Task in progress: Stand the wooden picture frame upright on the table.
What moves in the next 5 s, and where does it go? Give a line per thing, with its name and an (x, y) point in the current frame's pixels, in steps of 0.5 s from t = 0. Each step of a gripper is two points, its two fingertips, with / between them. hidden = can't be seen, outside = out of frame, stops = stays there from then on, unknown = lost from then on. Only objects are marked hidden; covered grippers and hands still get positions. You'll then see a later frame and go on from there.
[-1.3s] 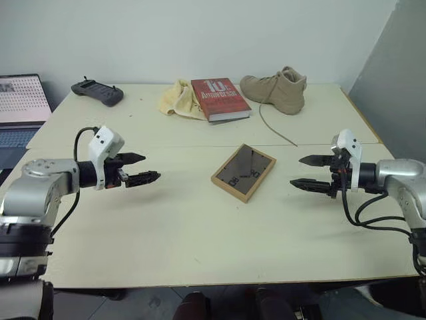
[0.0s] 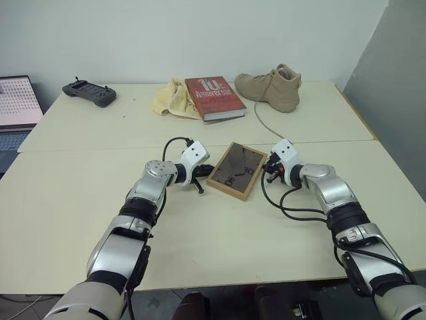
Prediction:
wooden picture frame: (237, 171) (225, 189) (216, 197) (214, 198) (214, 198) (212, 197) (209, 195) (216, 186) (219, 151) (214, 142) (218, 151)
left gripper: (215, 167)/(215, 170) (206, 201)/(205, 203) (193, 204)/(193, 206) (175, 208)/(176, 206) (180, 218)/(185, 209) (189, 218)/(194, 210) (198, 217)/(203, 211) (202, 206)/(207, 201) (207, 177)/(211, 172) (204, 171)/(208, 165) (206, 177)/(210, 172)
right gripper: (262, 165)/(262, 168) (246, 181)/(246, 184) (239, 195)/(239, 197) (252, 191)/(252, 193) (250, 193)/(250, 195) (241, 197)/(241, 199) (231, 200)/(231, 202) (251, 177)/(250, 180) (238, 134)/(229, 148) (217, 126)/(199, 147) (248, 133)/(240, 156)

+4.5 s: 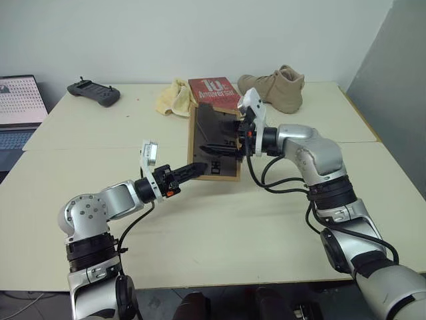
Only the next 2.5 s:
wooden picture frame: (214, 142) (218, 151) (225, 158) (221, 153) (217, 147) (211, 148)
left gripper: (204, 171)/(208, 165) (206, 177)/(210, 172) (210, 183)/(215, 177) (198, 182)/(209, 184) (185, 180)/(204, 191) (176, 185)/(200, 203)
right gripper: (217, 126)/(199, 147) (248, 133)/(240, 156) (248, 119)/(247, 150) (238, 132)/(235, 154) (228, 145)/(223, 159) (217, 160)/(210, 167)

